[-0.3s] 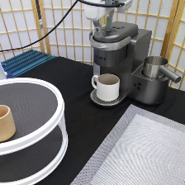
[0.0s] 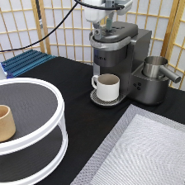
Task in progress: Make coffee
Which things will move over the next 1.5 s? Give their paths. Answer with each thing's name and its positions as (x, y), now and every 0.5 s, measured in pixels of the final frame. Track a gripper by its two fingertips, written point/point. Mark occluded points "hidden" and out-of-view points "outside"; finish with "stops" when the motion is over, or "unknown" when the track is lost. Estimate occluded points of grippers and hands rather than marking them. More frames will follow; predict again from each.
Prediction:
robot gripper: (98, 38)/(108, 30) (98, 39)/(108, 30) (98, 38)/(109, 29) (95, 25)/(107, 16)

